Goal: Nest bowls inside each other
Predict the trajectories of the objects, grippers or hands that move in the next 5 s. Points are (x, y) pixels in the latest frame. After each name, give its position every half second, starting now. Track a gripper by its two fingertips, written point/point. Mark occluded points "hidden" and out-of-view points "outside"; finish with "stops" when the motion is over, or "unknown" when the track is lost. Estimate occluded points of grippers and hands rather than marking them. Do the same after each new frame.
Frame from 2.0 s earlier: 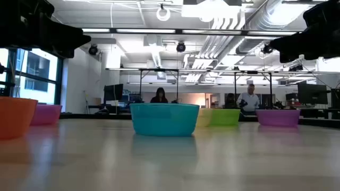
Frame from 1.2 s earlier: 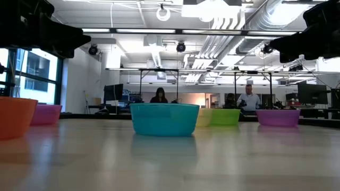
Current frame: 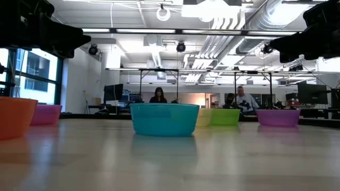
robot's left gripper: (90, 38)/(83, 32) (90, 36)/(83, 30) (87, 9)/outside (88, 14)/(81, 0) (90, 29)/(84, 18) (91, 29)/(84, 18) (92, 32)/(87, 21) (91, 33)/(85, 24) (91, 31)/(86, 20) (91, 25)/(84, 13) outside
robot's right gripper: (273, 44)/(270, 45) (273, 44)/(270, 45) (273, 44)/(270, 45) (272, 45)/(269, 45) (273, 40)/(271, 43) (273, 40)/(271, 44) (271, 42)/(269, 45) (271, 45)/(269, 47) (261, 37)/(261, 39) (265, 28)/(264, 31) outside

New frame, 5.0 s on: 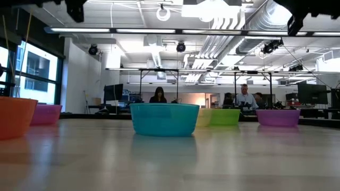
robot's left gripper: outside outside outside outside outside (122, 4)/outside (120, 13)/(122, 6) (121, 14)/(122, 7) stops
robot's right gripper: outside outside outside outside (263, 25)/(264, 27) (276, 46)/(278, 48) (283, 56)/(286, 58) (274, 68)/(276, 69) (288, 81)/(291, 81) (282, 91)/(284, 91) (283, 97)/(285, 97)

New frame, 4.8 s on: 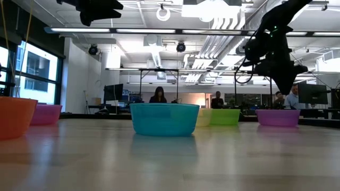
purple plastic bowl: (278, 118) (278, 118) (278, 118) (278, 118) (278, 118) (278, 118) (277, 118) (275, 118) (273, 117) (272, 117) (268, 117)
robot's right gripper: (285, 95)/(286, 95) (280, 99)/(283, 99) (271, 99)/(272, 99) (265, 99)/(266, 99) (265, 99)/(266, 99) (270, 99)/(268, 99) (270, 108)/(269, 108) (265, 111)/(264, 111) (263, 110)/(263, 109) (265, 114)/(264, 112) (268, 113)/(268, 113)

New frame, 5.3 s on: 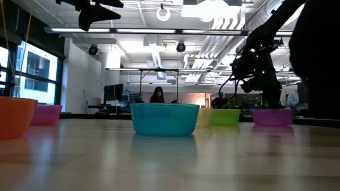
purple plastic bowl: (273, 117) (264, 112) (266, 95) (251, 81) (237, 66) (216, 52) (188, 50) (172, 63) (171, 77) (168, 85) (166, 93)
robot's left gripper: (121, 16)/(124, 6) (121, 16)/(124, 7) (121, 16)/(124, 7) (119, 23)/(121, 17) (112, 37)/(113, 34) (110, 41)/(110, 39) (99, 54)/(100, 53) (91, 61)/(91, 61) (94, 59)/(94, 59) (96, 56)/(97, 56) (96, 56)/(97, 56)
robot's right gripper: (276, 113)/(276, 113) (270, 106)/(270, 106) (277, 90)/(277, 90) (273, 74)/(273, 74) (254, 65)/(254, 65) (237, 61)/(237, 61) (208, 51)/(208, 51) (195, 68)/(195, 68) (188, 73)/(188, 73) (188, 83)/(188, 83) (188, 86)/(188, 86)

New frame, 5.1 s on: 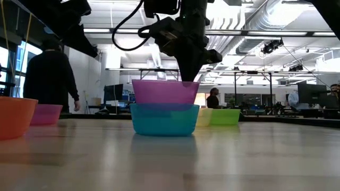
purple plastic bowl: (166, 95) (170, 109) (172, 111) (173, 109) (175, 107) (176, 109) (177, 112) stops
teal plastic bowl: (165, 119) (169, 119) (172, 120) (172, 120) (174, 120) (176, 120) stops
robot's left gripper: (96, 56)/(97, 56) (96, 56)/(97, 56) (96, 56)/(97, 56) (96, 57)/(97, 56) (96, 57)/(97, 56) (96, 57)/(97, 55) (96, 57)/(97, 55) (96, 57)/(97, 55) (97, 56)/(98, 55) (101, 52)/(103, 50) (103, 50)/(105, 47)
robot's right gripper: (188, 87)/(188, 87) (192, 100)/(192, 100) (198, 100)/(198, 100) (195, 99)/(195, 99) (196, 97)/(196, 97) (199, 102)/(199, 102) (198, 105)/(199, 105) (194, 97)/(201, 101) (190, 88)/(196, 89) (195, 76)/(200, 75) (205, 73)/(210, 73)

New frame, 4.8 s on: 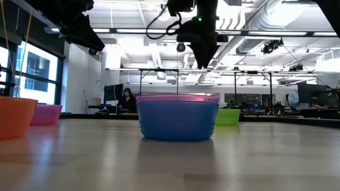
green plastic bowl: (223, 117) (223, 117) (223, 117) (223, 117) (223, 117) (223, 117) (224, 117) (225, 117) (230, 111) (231, 92) (227, 73)
robot's left gripper: (103, 50)/(105, 47) (103, 50)/(105, 47) (103, 50)/(105, 47) (105, 47)/(109, 42) stops
robot's right gripper: (201, 69)/(205, 69) (216, 77)/(220, 77) (231, 101)/(232, 100) (226, 105)/(227, 105) (223, 105)/(224, 105) (224, 109)/(225, 109) (224, 113)/(225, 113) (227, 112)/(227, 112) (232, 103)/(232, 103) (237, 87)/(237, 87) (234, 70)/(234, 70)

